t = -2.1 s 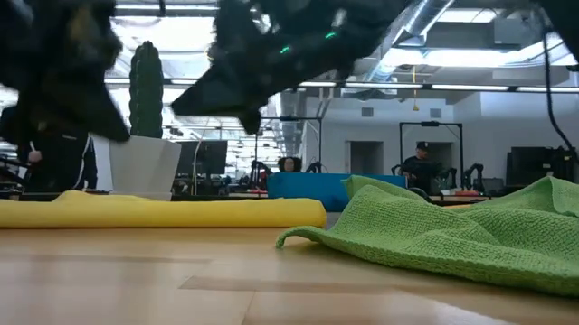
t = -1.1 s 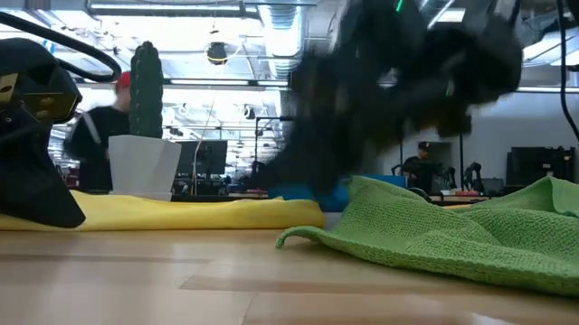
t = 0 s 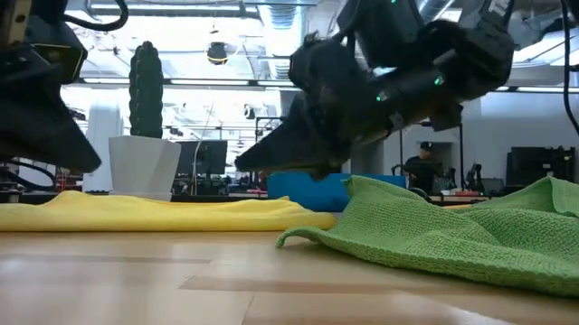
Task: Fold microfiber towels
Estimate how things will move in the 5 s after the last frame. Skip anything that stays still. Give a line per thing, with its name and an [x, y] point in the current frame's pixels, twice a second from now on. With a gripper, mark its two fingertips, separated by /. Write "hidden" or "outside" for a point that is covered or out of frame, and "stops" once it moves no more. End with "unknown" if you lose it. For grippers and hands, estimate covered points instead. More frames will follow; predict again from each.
yellow microfiber towel: [156, 216] [156, 216] [156, 216] [156, 216] [156, 216] [156, 216] [156, 214] [157, 206] [157, 204] [159, 209] [163, 209]
robot's left gripper: [96, 169]/[96, 169] [68, 198]/[68, 198] [69, 194]/[69, 194] [125, 139]/[125, 139] [231, 137]/[231, 137] [228, 192]/[228, 192] [199, 222]/[199, 222] [199, 222]/[199, 222] [212, 179]/[212, 179] [219, 180]/[219, 180] [235, 219]/[235, 219]
robot's right gripper: [238, 166]/[238, 167] [306, 222]/[305, 223] [311, 221]/[311, 221] [298, 153]/[298, 155] [331, 183]/[324, 182] [328, 231]/[319, 224] [327, 223]/[326, 222] [265, 153]/[265, 153] [269, 163]/[269, 163] [287, 178]/[286, 178] [292, 179]/[291, 179]

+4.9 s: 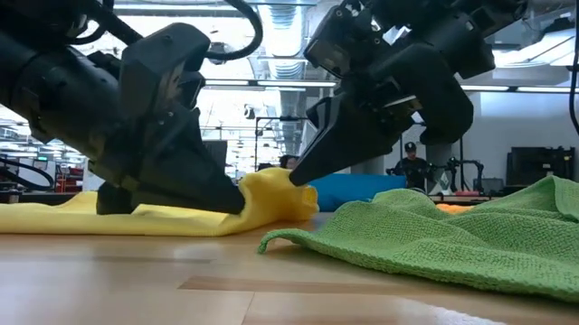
yellow microfiber towel: [163, 210] [163, 206] [161, 206] [159, 207] [155, 209] [152, 211] [150, 211] [145, 197] [139, 207] [132, 206] [132, 205]
robot's left gripper: [238, 213]/[238, 213] [227, 231]/[227, 231] [223, 238]/[223, 238] [209, 240]/[209, 240] [183, 243]/[183, 243] [101, 144]/[101, 144] [16, 245]/[16, 245] [57, 236]/[57, 236] [6, 227]/[6, 227] [40, 144]/[40, 144] [93, 212]/[93, 212]
robot's right gripper: [293, 181]/[292, 181] [262, 137]/[261, 137] [245, 147]/[244, 147] [214, 149]/[214, 149] [169, 176]/[169, 176] [170, 177]/[170, 177] [165, 170]/[165, 169] [141, 130]/[140, 130] [99, 167]/[99, 166] [94, 162]/[94, 162] [92, 159]/[92, 159]

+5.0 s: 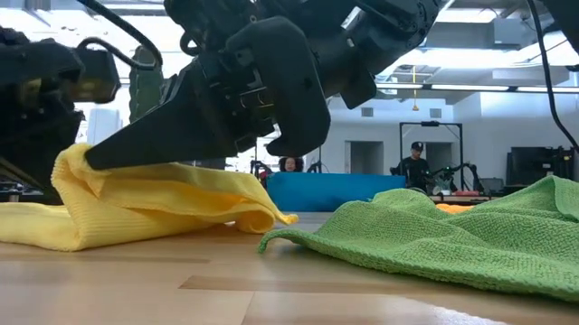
yellow microfiber towel: [132, 205] [129, 196] [129, 215] [129, 214] [130, 213] [130, 210] [131, 207] [139, 204] [160, 216] [175, 224] [176, 224]
robot's left gripper: [93, 212]/[93, 212] [120, 220]/[120, 220] [115, 223]/[115, 223] [107, 212]/[107, 212] [96, 153]/[96, 153] [129, 90]/[129, 90] [88, 157]/[88, 157] [62, 174]/[62, 174] [53, 181]/[53, 181] [99, 133]/[99, 133] [132, 207]/[132, 207]
robot's right gripper: [92, 159]/[92, 159] [83, 143]/[83, 143] [54, 206]/[55, 205] [78, 206]/[79, 204] [69, 146]/[75, 151] [220, 156]/[215, 160] [203, 175]/[202, 175] [221, 207]/[220, 206] [242, 225]/[241, 225] [249, 191]/[248, 191] [256, 114]/[238, 120]

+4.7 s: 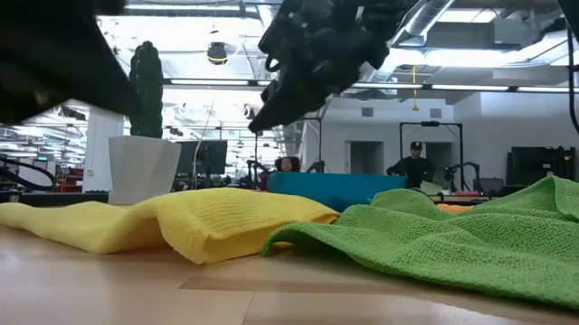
yellow microfiber towel: [176, 224] [176, 224] [176, 226] [174, 230] [173, 227] [171, 219] [170, 214] [170, 216] [170, 218] [169, 217] [167, 213]
green microfiber towel: [457, 241] [457, 241] [461, 243] [469, 246] [470, 245] [466, 241] stops
robot's left gripper: [146, 120]/[146, 120] [104, 220]/[104, 220] [110, 212]/[110, 212] [122, 209]/[122, 209] [118, 213]/[118, 213] [113, 217]/[113, 217] [155, 84]/[155, 84] [119, 187]/[119, 187] [114, 238]/[114, 238] [135, 203]/[135, 203] [130, 230]/[130, 230]
robot's right gripper: [254, 126]/[251, 128] [219, 136]/[197, 142] [206, 197]/[186, 193] [216, 222]/[187, 204] [210, 303]/[196, 282] [187, 235]/[186, 233] [191, 220]/[189, 219] [197, 224]/[194, 221] [197, 223]/[195, 221] [196, 222]/[194, 221] [195, 207]/[193, 205]

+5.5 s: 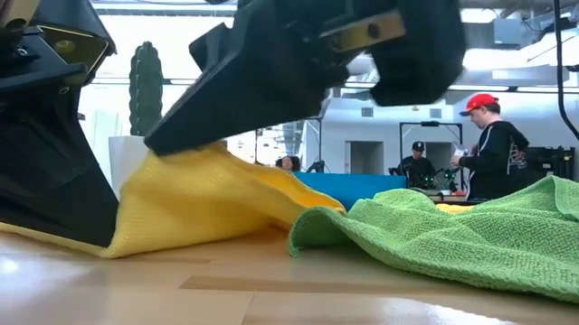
yellow microfiber towel: [166, 209] [155, 199] [146, 213] [143, 224] [143, 224] [154, 211] [159, 204] [159, 204] [159, 204] [166, 225] [167, 230]
green microfiber towel: [463, 238] [462, 238] [462, 238] [462, 238] [462, 238] [464, 238] [464, 238] [464, 238] [464, 238] [471, 246] [474, 243]
robot's left gripper: [129, 234]/[129, 234] [119, 238]/[119, 238] [19, 180]/[19, 180] [10, 143]/[10, 143] [92, 119]/[92, 119] [127, 101]/[127, 101] [112, 99]/[112, 99] [75, 111]/[75, 111] [71, 115]/[71, 115] [74, 115]/[74, 115] [69, 119]/[69, 119]
robot's right gripper: [154, 143]/[152, 142] [105, 125]/[105, 125] [96, 124]/[95, 124] [84, 182]/[84, 181] [80, 188]/[82, 182] [74, 142]/[82, 141] [283, 86]/[268, 102] [311, 96]/[280, 104] [289, 148]/[249, 138] [272, 229]/[242, 198] [273, 200]/[244, 175]

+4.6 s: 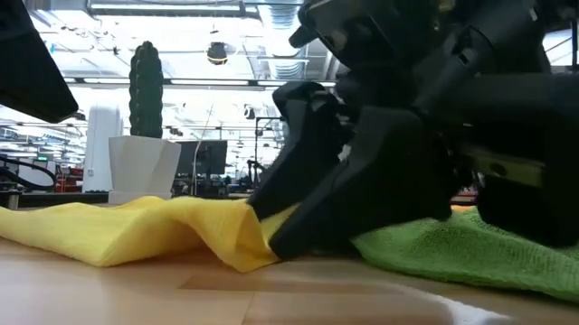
yellow microfiber towel: [167, 230] [167, 230] [167, 232] [159, 217] [151, 202] [135, 196] [122, 214] [115, 199] [100, 190] [100, 198] [101, 207]
green microfiber towel: [473, 247] [474, 242] [481, 244] [462, 224] [443, 204] [433, 221] [429, 237] stops
robot's left gripper: [72, 116]/[72, 116] [76, 118]/[76, 118] [88, 118]/[88, 118] [96, 119]/[96, 119] [96, 118]/[96, 118] [62, 112]/[62, 112] [44, 115]/[44, 115] [44, 107]/[44, 107] [59, 108]/[59, 108] [73, 113]/[73, 113] [50, 133]/[50, 133]
robot's right gripper: [275, 250]/[246, 216] [280, 206]/[247, 180] [285, 294]/[248, 253] [255, 257]/[252, 254] [192, 160]/[190, 158] [154, 131]/[153, 131] [130, 184]/[129, 182] [113, 153]/[112, 151] [94, 133]/[94, 131] [87, 125]/[87, 125] [88, 181]/[88, 179]

